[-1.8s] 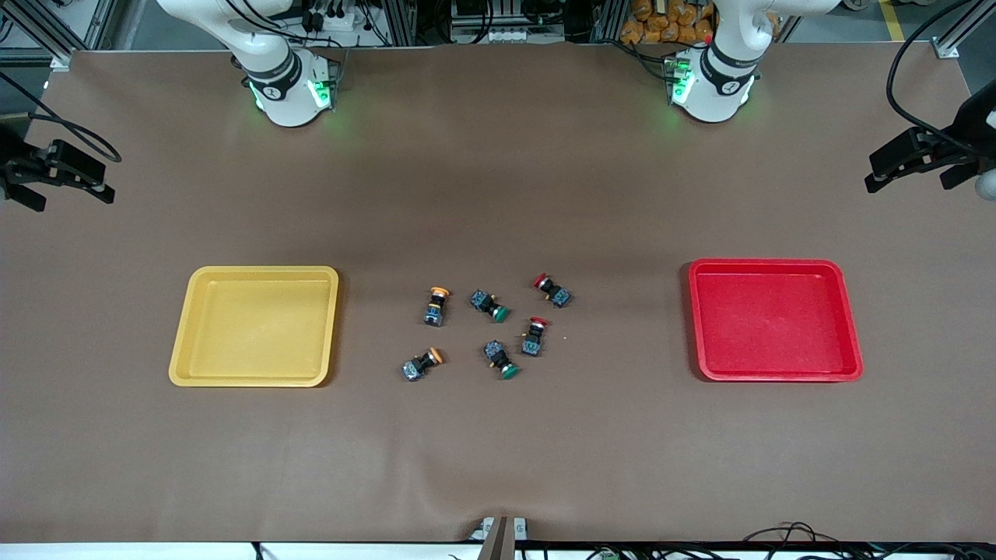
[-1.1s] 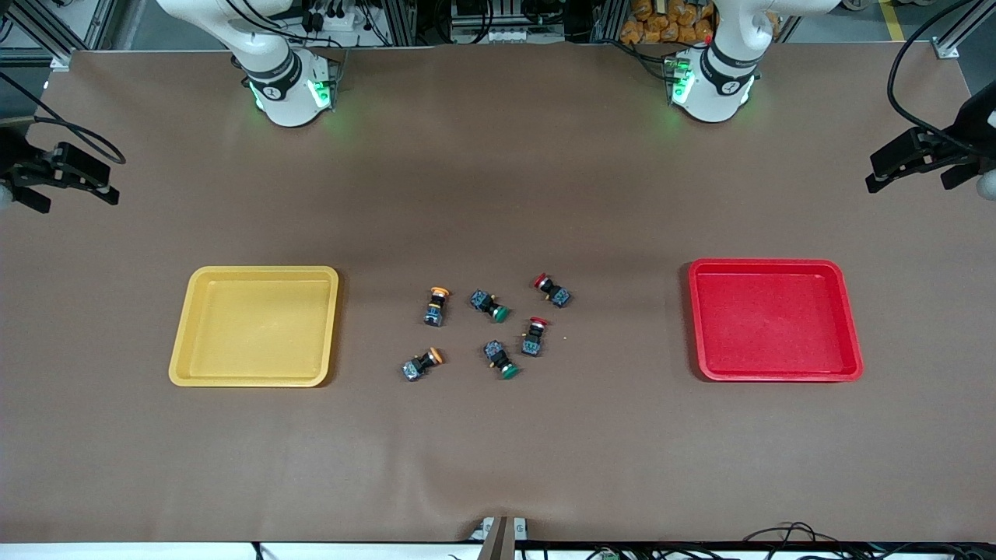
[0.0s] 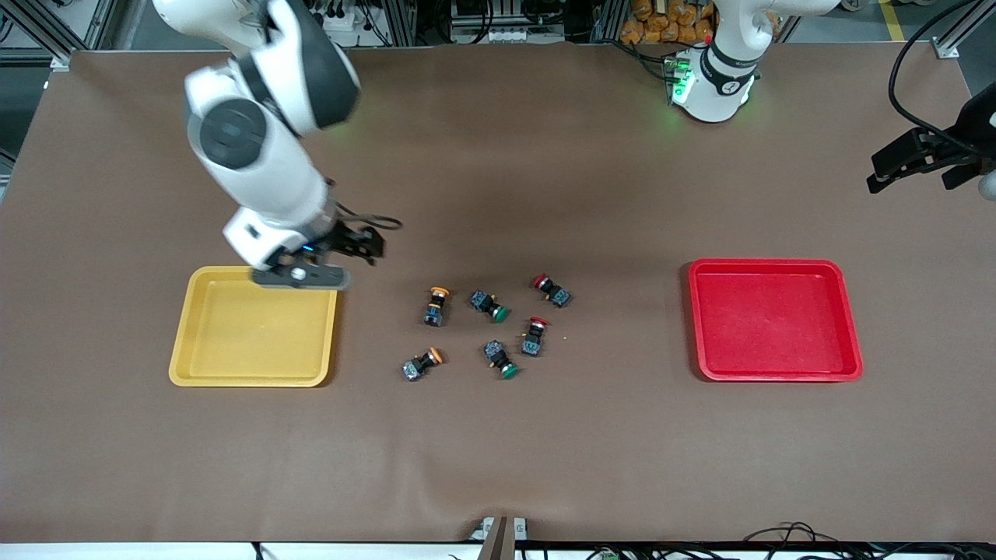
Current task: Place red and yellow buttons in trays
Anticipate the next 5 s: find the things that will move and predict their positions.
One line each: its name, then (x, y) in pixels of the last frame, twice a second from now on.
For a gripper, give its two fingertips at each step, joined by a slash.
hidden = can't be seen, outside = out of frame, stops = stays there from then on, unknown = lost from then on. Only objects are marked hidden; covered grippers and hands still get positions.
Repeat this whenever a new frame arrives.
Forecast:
yellow push button: (436, 306) (436, 306) (436, 306) (436, 306) (436, 306) (391, 284) (299, 280) (189, 295) (190, 315) (220, 322) (228, 322)
robot's left gripper: (873, 188)/(942, 184) (865, 195)/(933, 188) (800, 220)/(851, 196) (715, 242)/(756, 206) (646, 262)/(680, 223) (601, 291)/(634, 257) (581, 314)/(606, 279) (564, 316)/(588, 282) (554, 316)/(578, 283) (546, 309)/(570, 278) (544, 303)/(564, 279)
robot's right gripper: (315, 258)/(368, 259) (376, 294)/(421, 296) (402, 309)/(443, 311) (409, 307)/(448, 309) (427, 311)/(441, 312) (399, 303)/(415, 305) (249, 254)/(268, 255) (135, 292)/(152, 292) (189, 318)/(203, 318) (220, 324)/(233, 323) (210, 323)/(241, 322)

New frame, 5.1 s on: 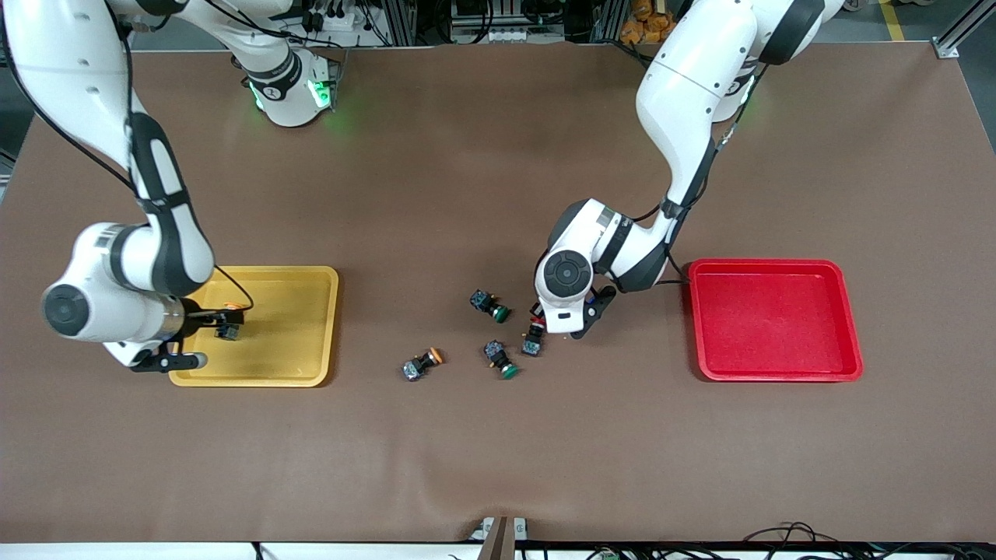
yellow push button: (422, 364) (422, 364) (422, 364) (422, 364) (422, 364) (422, 364) (407, 352) (392, 339) (330, 319) (244, 295) (216, 291)
red push button: hidden hidden hidden (687, 282) (733, 303) (778, 325) (785, 322) (788, 316) stops
robot's left gripper: (546, 302)/(562, 281) (548, 306)/(559, 291) (597, 293)/(612, 278) (691, 293)/(712, 284) (776, 313)/(799, 308) (772, 333)/(792, 330) (790, 332)/(808, 330) (781, 327)/(799, 324) (780, 314)/(799, 311) (773, 317)/(811, 311) (753, 323)/(797, 315)
robot's right gripper: (203, 321)/(239, 319) (172, 304)/(224, 297) (262, 295)/(317, 294) (378, 339)/(425, 344) (400, 361)/(440, 373) (403, 357)/(438, 376) (413, 362)/(429, 372) (402, 350)/(417, 359) (276, 278)/(299, 284) (171, 252)/(195, 252) (214, 298)/(234, 297)

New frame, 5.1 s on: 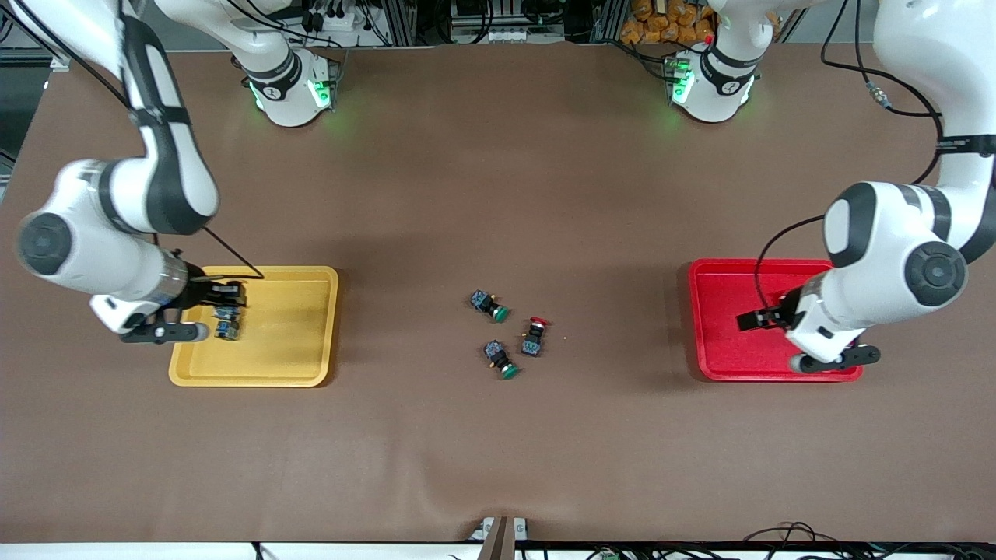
yellow push button: (227, 297) (257, 316) (271, 324) stops
red push button: (534, 336) (534, 336) (534, 336) (534, 336) hidden hidden hidden hidden hidden hidden (714, 310)
robot's left gripper: (742, 326)/(788, 319) (666, 329)/(714, 327) (606, 341)/(652, 346) (568, 356)/(613, 364) (527, 354)/(569, 365) (514, 346)/(554, 358) (513, 343)/(553, 354) (527, 352)/(544, 357) (556, 373)/(575, 376) (622, 355)/(643, 356) (702, 332)/(724, 333)
robot's right gripper: (224, 302)/(243, 301) (257, 320)/(274, 319) (255, 328)/(283, 325) (209, 309)/(254, 302) (109, 259)/(162, 250) (54, 238)/(113, 228) (47, 229)/(109, 219) (65, 229)/(126, 222) (68, 231)/(129, 223) (84, 225)/(145, 216) (88, 215)/(151, 205)

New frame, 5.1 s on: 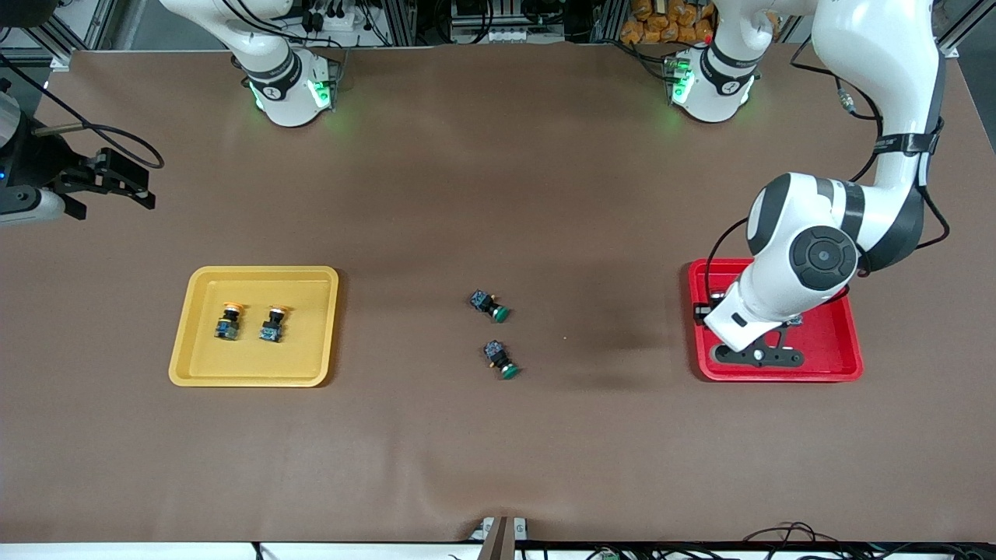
red push button: (714, 310) (724, 314) (734, 319) (742, 324) stops
robot's left gripper: (708, 326)/(730, 327) (739, 328)/(760, 329) (747, 323)/(766, 323) (736, 333)/(755, 334) (733, 343)/(774, 343) (764, 322)/(817, 321) (811, 273)/(872, 269) (852, 231)/(920, 225) (860, 200)/(930, 194) (867, 188)/(934, 179) (864, 192)/(929, 183)
robot's right gripper: (88, 213)/(152, 203) (89, 201)/(153, 190) (88, 200)/(152, 190) (88, 188)/(152, 178) (88, 177)/(152, 168) stops

